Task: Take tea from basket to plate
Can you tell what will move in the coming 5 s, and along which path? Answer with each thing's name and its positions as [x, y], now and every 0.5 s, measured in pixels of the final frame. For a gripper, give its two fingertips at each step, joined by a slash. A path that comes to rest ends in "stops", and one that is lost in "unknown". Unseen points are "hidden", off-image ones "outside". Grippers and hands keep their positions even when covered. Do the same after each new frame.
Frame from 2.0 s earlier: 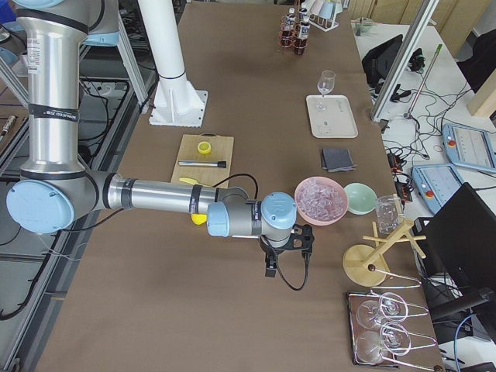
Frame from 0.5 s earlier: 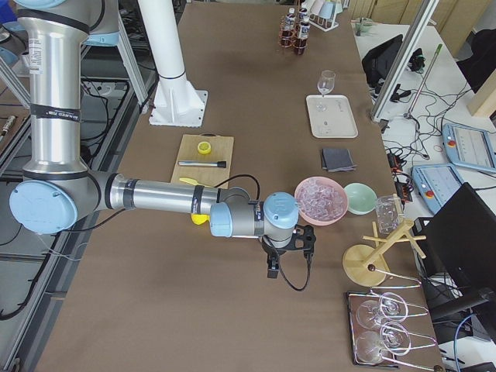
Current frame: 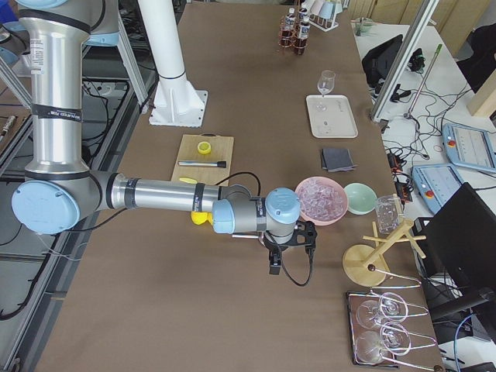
copper wire basket: [294, 33] [294, 33] [294, 33] [294, 33] [294, 33] [293, 31] [291, 30] [284, 29] [275, 31] [261, 44] [257, 52]
tea bottle with white cap: [301, 36] [301, 36] [301, 36] [301, 36] [301, 36] [301, 36] [299, 34] [294, 34] [286, 37] [272, 51] [268, 61]
tea bottle with white cap: [288, 29] [288, 29] [288, 29] [288, 29] [288, 29] [287, 28] [285, 26] [278, 25] [268, 27] [254, 40] [249, 48]
tea bottle with white cap: [301, 23] [301, 23] [301, 23] [301, 23] [301, 23] [300, 22] [299, 20] [292, 19] [282, 20] [269, 33] [266, 41]
robot's left gripper: outside outside outside outside outside outside outside outside outside outside [260, 9]/[265, 8]
robot's right gripper: [274, 242]/[273, 268] [275, 234]/[276, 260] [276, 216]/[279, 240] [283, 175]/[293, 194] [285, 154]/[294, 171] [285, 153]/[295, 170] [286, 152]/[296, 169] [285, 152]/[296, 169] [285, 149]/[295, 165] [281, 139]/[293, 156] [282, 138]/[294, 154]

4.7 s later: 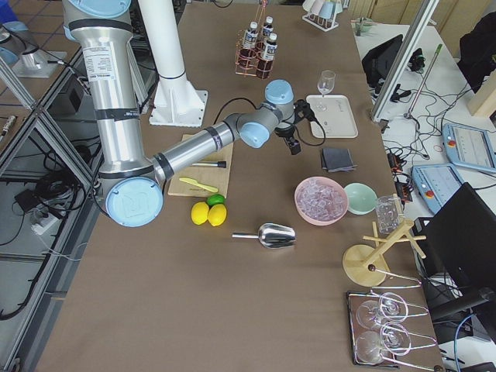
copper wire basket: [255, 50] [258, 54] [260, 58] [261, 66] [262, 74] [261, 83] [260, 91] stops
tea bottle with white cap: [267, 57] [269, 63] [272, 68] [273, 76] [274, 84] [274, 92] [273, 98] stops
tea bottle with white cap: [248, 45] [250, 50] [253, 56] [253, 64] [254, 72] [254, 81] [253, 87] stops
tea bottle with white cap: [264, 39] [267, 42] [269, 46] [270, 55] [271, 64] [271, 73] [270, 80] [270, 82] [271, 83] [271, 81] [271, 79]
robot's left gripper: [262, 4]/[267, 3] [260, 9]/[265, 9] [266, 15]/[271, 14] [271, 23]/[276, 23] [267, 35]/[272, 35] [266, 41]/[270, 41] [263, 48]/[267, 49] stops
robot's right gripper: [282, 137]/[294, 153] [281, 140]/[294, 156] [282, 142]/[295, 157] [282, 142]/[294, 158] [281, 143]/[293, 159] [280, 145]/[292, 161] [280, 146]/[292, 161] [279, 147]/[292, 163] [279, 149]/[292, 164] [281, 153]/[294, 169] [282, 150]/[295, 165]

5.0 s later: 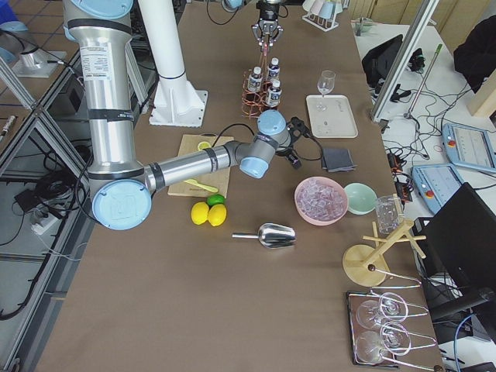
robot's right gripper: [282, 150]/[295, 165] [284, 142]/[298, 157] [287, 126]/[301, 141] [283, 102]/[298, 116] [272, 83]/[287, 97] [261, 79]/[275, 92] [264, 83]/[278, 94] [270, 83]/[282, 94] [269, 80]/[281, 90] stops

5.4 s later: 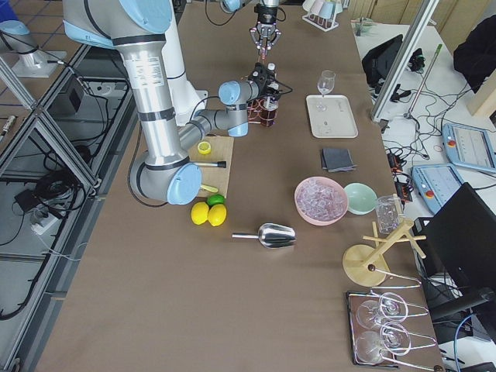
copper wire basket: [260, 97] [260, 97] [260, 97] [260, 97] [260, 97] [260, 97] [262, 97] [262, 97] [262, 92] [262, 85] [268, 68]
tea bottle with white cap: [270, 106] [270, 106] [270, 106] [270, 105] [270, 103] [270, 100] [271, 93] [277, 87] [290, 89] [305, 94] [323, 98]
robot's left gripper: [261, 55]/[266, 55] [261, 55]/[266, 55] [261, 55]/[266, 55] [261, 55]/[265, 56] [261, 55]/[265, 56] [261, 55]/[265, 56] [261, 55]/[265, 56] [261, 55]/[265, 56] [260, 54]/[265, 54] [260, 39]/[265, 39] [270, 19]/[274, 19]
robot's right gripper: [271, 83]/[281, 91] [273, 82]/[283, 90] [274, 82]/[283, 90] [275, 84]/[282, 89] [274, 85]/[279, 89] [273, 82]/[278, 86] [274, 75]/[279, 79] [281, 64]/[286, 68] [292, 59]/[298, 64] [311, 70]/[317, 74] [334, 78]/[339, 83]

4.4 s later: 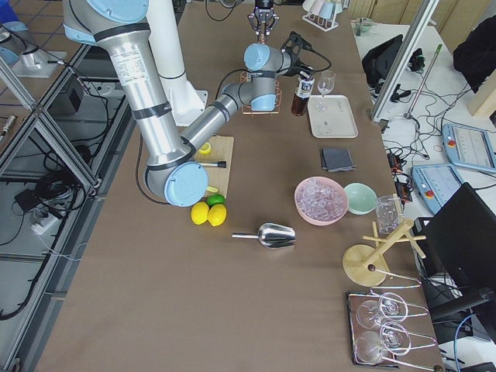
copper wire basket: [261, 87] [267, 70] [273, 53] [276, 40] [277, 29] [281, 24] [293, 21] [304, 20] [312, 22] [314, 24] [315, 30]
tea bottle with white cap: [302, 94] [321, 97] [339, 101] [345, 103] [343, 106] [338, 109] [335, 111] [333, 111] stops
tea bottle with white cap: hidden hidden [269, 41] [270, 35] [272, 25] [276, 20] [287, 17] [298, 16] [306, 17] [307, 20] [308, 27]
tea bottle with white cap: hidden hidden [283, 34] [284, 29] [287, 20] [292, 16] [303, 13] [313, 13] [320, 15] [321, 18] [321, 25]
robot's left gripper: [260, 41]/[265, 41] [268, 21]/[273, 21] [277, 5]/[282, 5] outside outside outside outside outside outside outside outside
robot's right gripper: [308, 68]/[314, 73] [331, 77]/[336, 82] [351, 80]/[355, 85] [362, 82]/[365, 88] [355, 85]/[358, 91] [347, 90]/[349, 96] [344, 91]/[347, 96] [340, 92]/[343, 97] [338, 92]/[341, 97] [334, 85]/[339, 96] [330, 77]/[338, 91]

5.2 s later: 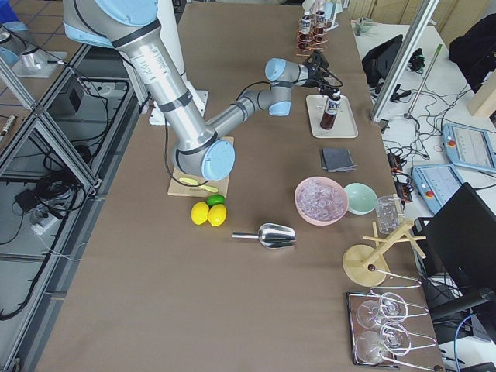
robot's right gripper: [329, 77]/[338, 91] [328, 89]/[338, 105] [318, 124]/[327, 143] [296, 178]/[301, 199] [283, 220]/[282, 242] [282, 225]/[278, 246] [276, 237]/[272, 260] [273, 244]/[269, 271] [269, 248]/[266, 275] [273, 245]/[271, 272] [272, 250]/[270, 278]

